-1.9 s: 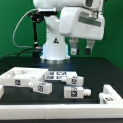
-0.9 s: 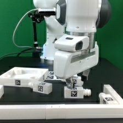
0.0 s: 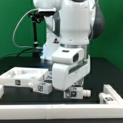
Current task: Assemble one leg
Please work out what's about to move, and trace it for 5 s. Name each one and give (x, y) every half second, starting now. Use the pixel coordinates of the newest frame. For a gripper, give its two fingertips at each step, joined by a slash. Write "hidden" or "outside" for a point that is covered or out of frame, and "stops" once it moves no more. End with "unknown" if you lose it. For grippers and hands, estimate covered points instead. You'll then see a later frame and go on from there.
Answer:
white threaded table leg: (76, 93) (69, 90) (51, 88) (41, 90) (39, 94) stops
white threaded table leg: (108, 101) (108, 101) (108, 101) (108, 101) (108, 101) (108, 101) (108, 101) (108, 101) (108, 101) (109, 101) (103, 101)
gripper: (69, 97)/(78, 90) (70, 94)/(74, 91) (50, 86)/(54, 83) (36, 95)/(40, 91) (35, 95)/(45, 88) (58, 89)/(74, 82) (57, 91)/(73, 84) (78, 92)/(99, 86) (82, 94)/(103, 88) (89, 105)/(111, 100) (85, 105)/(106, 100)

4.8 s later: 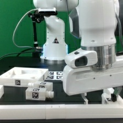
white threaded table leg: (109, 101) (99, 101) (98, 101) (98, 101) (98, 100) (97, 98) (97, 97) (98, 79) (100, 73) (101, 75) (98, 78)
gripper: (90, 106)/(112, 101) (77, 105)/(98, 100) (78, 105)/(99, 100) (81, 105)/(102, 100) (84, 106)/(105, 101) (86, 110)/(107, 104) (92, 108)/(101, 105) (96, 75)/(105, 74) (97, 76)/(105, 76) (98, 78)/(106, 77) (94, 82)/(101, 82)

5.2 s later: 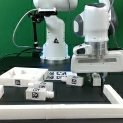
white threaded table leg: (39, 94) (39, 94) (39, 94) (39, 94) (39, 94) (39, 94) (39, 94) (39, 94) (39, 94) (38, 95) (37, 97)
white threaded table leg: (41, 87) (41, 87) (41, 87) (41, 87) (41, 87) (41, 87) (41, 87) (41, 87) (41, 87) (39, 88) (37, 89)
white threaded table leg: (73, 81) (71, 80) stops
white square tabletop: (23, 77) (23, 77) (23, 77) (23, 77) (23, 77) (23, 77) (23, 77) (23, 77) (23, 77) (28, 77) (34, 72)
gripper: (94, 83)/(101, 82) (84, 76)/(101, 75) (67, 61)/(84, 59) (61, 63)/(77, 61) (33, 63)/(48, 61) (32, 64)/(48, 61) (17, 76)/(31, 72) (17, 79)/(31, 74) (11, 85)/(23, 80) (13, 84)/(19, 82) (15, 82)/(16, 81)

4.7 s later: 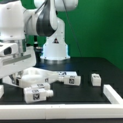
white threaded table leg: (38, 96) (36, 97) (35, 98) stops
white square tabletop: (31, 78) (37, 68) (55, 72) (66, 82) (71, 83) (85, 95) (88, 94) (87, 94) (88, 96) (88, 96) (89, 97)
gripper: (15, 84)/(18, 82) (16, 77)/(17, 77) (31, 67)/(33, 67) (38, 82)/(40, 81) (42, 82)/(44, 82) (54, 95)/(55, 94) (58, 95)/(60, 95) (58, 93)/(60, 93) (58, 99)/(60, 98) (59, 99)/(61, 99) (57, 87)/(74, 86)

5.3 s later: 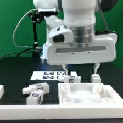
white threaded table leg: (96, 80) (96, 80) (96, 80) (96, 80) (96, 80) (96, 80) (96, 77) (98, 69) (102, 62) (106, 62) (108, 65)
gripper: (70, 75)/(90, 74) (81, 74)/(101, 73) (90, 72)/(109, 72) (91, 72)/(109, 72) (89, 77)/(106, 79) (89, 79)/(105, 81) (94, 80)/(101, 81) (93, 64)/(101, 64) (97, 63)/(105, 63) (103, 57)/(112, 56) (101, 57)/(111, 57)

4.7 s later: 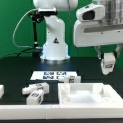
white threaded table leg: (108, 63) (109, 66) (110, 72) (109, 80) (109, 85) (109, 88) stops
gripper: (104, 58)/(113, 57) (102, 57)/(112, 56) (105, 60)/(115, 59) (102, 70)/(112, 69) (104, 75)/(114, 74) (104, 78)/(114, 77) (103, 79)/(115, 78) (93, 76)/(117, 73) (96, 74)/(121, 72) (100, 86)/(118, 85) (103, 85)/(114, 86)

